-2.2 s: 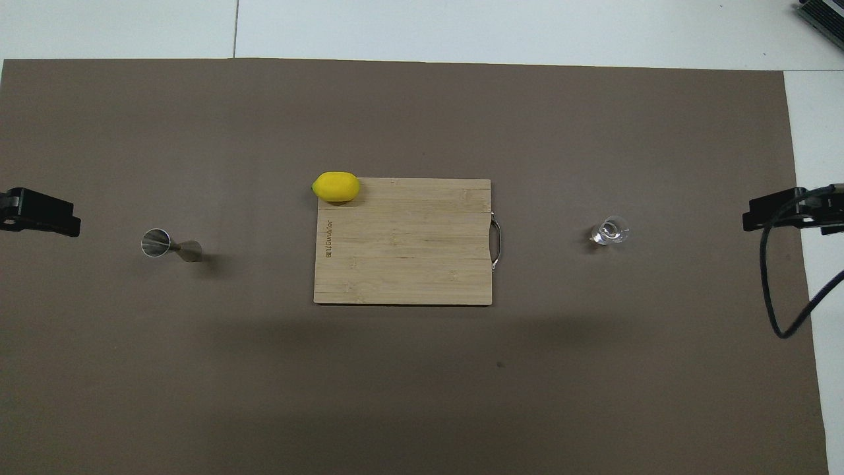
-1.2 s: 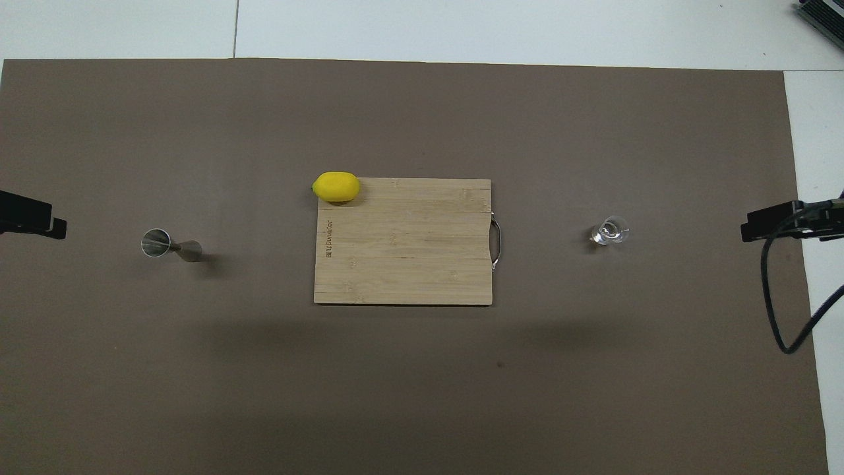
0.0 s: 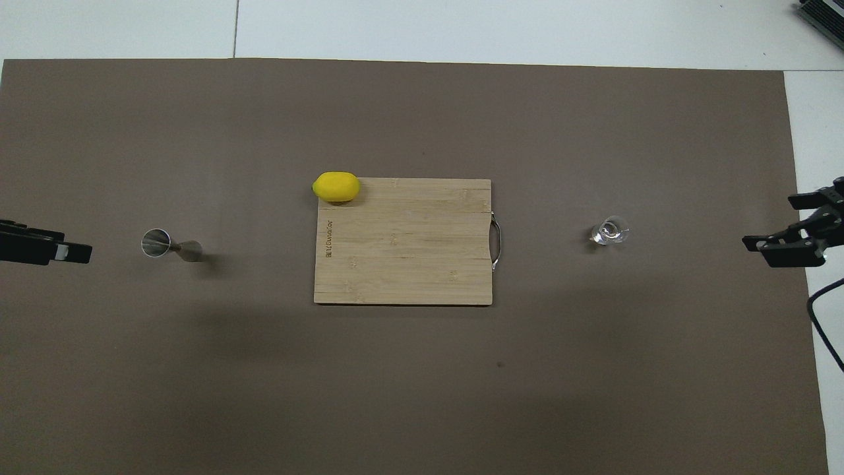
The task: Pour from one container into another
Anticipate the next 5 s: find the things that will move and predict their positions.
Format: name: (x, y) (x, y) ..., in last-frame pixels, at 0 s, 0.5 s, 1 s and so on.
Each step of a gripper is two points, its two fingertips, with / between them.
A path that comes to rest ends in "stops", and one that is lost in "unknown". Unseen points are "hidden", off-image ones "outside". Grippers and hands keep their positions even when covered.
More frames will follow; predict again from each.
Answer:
robot's left gripper: (84, 252)/(58, 240) (88, 280)/(83, 233) (99, 281)/(108, 222) (102, 278)/(117, 219) (97, 281)/(108, 223) (122, 284)/(133, 230) (127, 279)/(133, 229) (147, 264)/(150, 213) (153, 264)/(153, 213) (156, 265)/(156, 214) (163, 269)/(164, 218)
robot's right gripper: (792, 203)/(749, 241) (786, 196)/(756, 243) (741, 195)/(719, 243) (713, 207)/(695, 254) (679, 229)/(669, 274) (657, 230)/(649, 276) (652, 217)/(648, 263) (637, 212)/(636, 258) (630, 209)/(629, 255) (622, 208)/(622, 253) (617, 209)/(618, 253)

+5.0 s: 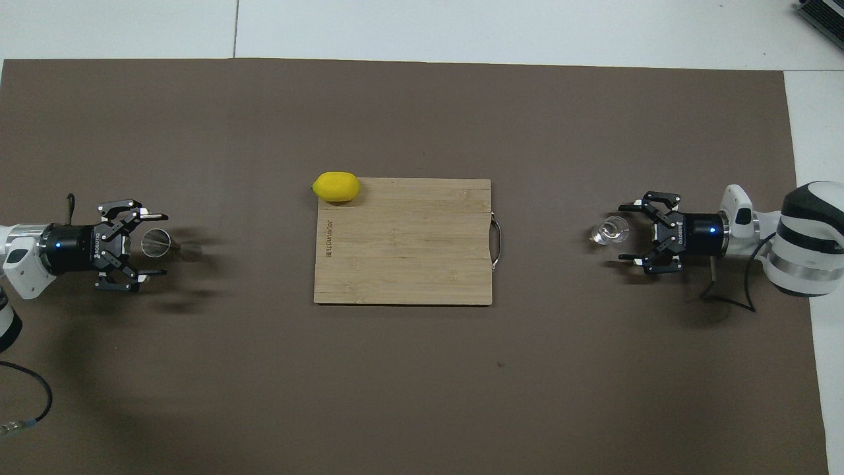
metal jigger: (170, 245) (170, 245) (170, 245) (170, 245) (170, 245) (170, 247) (171, 249) (172, 251) (174, 250) (180, 248) (194, 244)
robot's left gripper: (163, 269)/(164, 219) (161, 271)/(162, 221) (164, 272)/(166, 224) (163, 275)/(165, 224) (162, 275)/(165, 226) (165, 271)/(168, 230) (167, 267)/(169, 233) (169, 264)/(170, 236) (171, 263)/(173, 236) (175, 261)/(177, 233) (191, 257)/(193, 229)
robot's right gripper: (617, 209)/(618, 253) (610, 205)/(610, 250) (608, 204)/(608, 249) (601, 203)/(601, 247) (598, 202)/(598, 245) (599, 202)/(599, 244) (599, 204)/(599, 241) (597, 208)/(596, 236) (597, 209)/(596, 232) (597, 209)/(596, 232) (602, 204)/(602, 228)

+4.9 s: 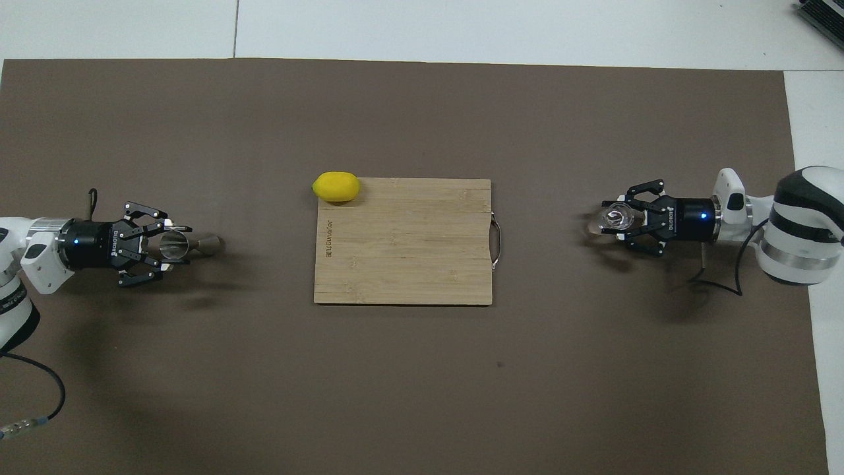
metal jigger: (189, 245) (208, 241) (240, 239) (289, 240) (325, 239) (367, 236) (397, 239) (406, 241) stops
robot's left gripper: (186, 258)/(188, 230) (201, 253)/(205, 224) (238, 252)/(241, 222) (291, 252)/(293, 222) (337, 250)/(336, 220) (379, 245)/(376, 216) (410, 247)/(405, 219) (419, 251)/(415, 223) (418, 253)/(414, 225) (418, 253)/(414, 226) (416, 258)/(410, 219)

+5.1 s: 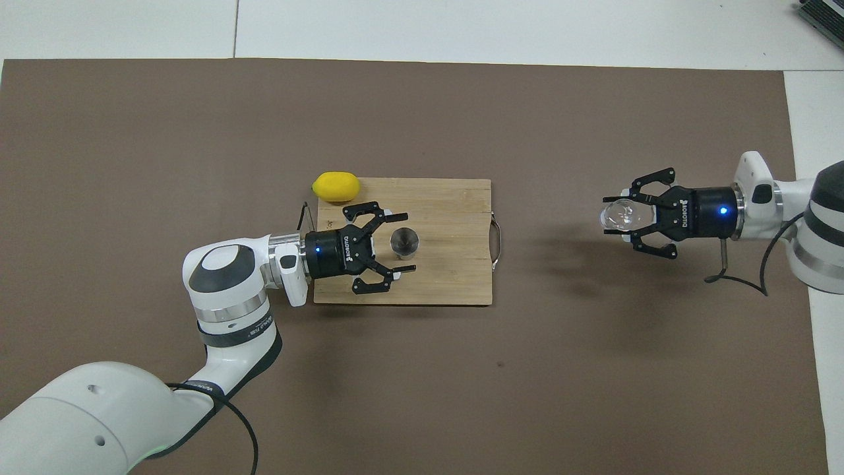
small clear glass: (620, 215) (590, 211) (558, 214) (519, 222) (501, 228) (490, 222) (462, 223) (448, 227) (441, 229) stops
robot's left gripper: (415, 260)/(408, 217) (412, 254)/(403, 204) (382, 233)/(371, 183) (330, 228)/(320, 175) (271, 232)/(263, 178) (186, 262)/(182, 208) (147, 286)/(145, 233) (93, 301)/(91, 250) (18, 299)/(8, 247) (30, 276)/(6, 228) (86, 271)/(45, 233)
robot's right gripper: (602, 201)/(602, 229) (574, 197)/(575, 226) (540, 201)/(540, 230) (501, 210)/(502, 239) (484, 214)/(484, 243) (470, 208)/(468, 237) (446, 209)/(443, 238) (434, 213)/(431, 241) (430, 215)/(426, 243) stops

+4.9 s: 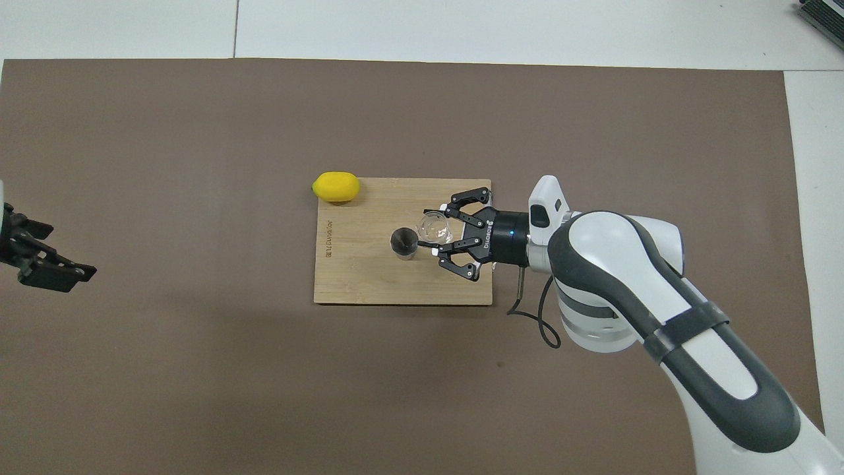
robot's left gripper: (81, 269)/(41, 230) (91, 272)/(37, 240) (79, 273)/(23, 246) (57, 266)/outside (68, 254)/outside (76, 244)/(7, 246) (76, 243)/(7, 245) (66, 236)/outside (68, 236)/outside stops

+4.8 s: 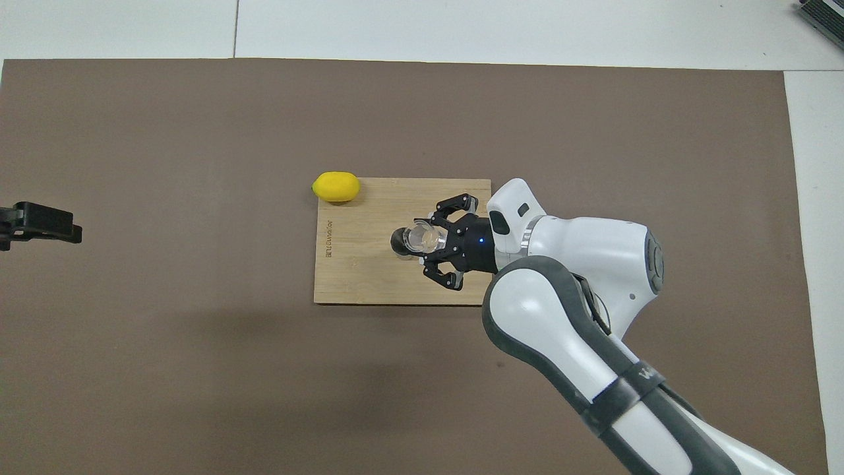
robot's left gripper: (72, 233)/(5, 241) (61, 226)/outside (47, 218)/outside (65, 213)/outside stops

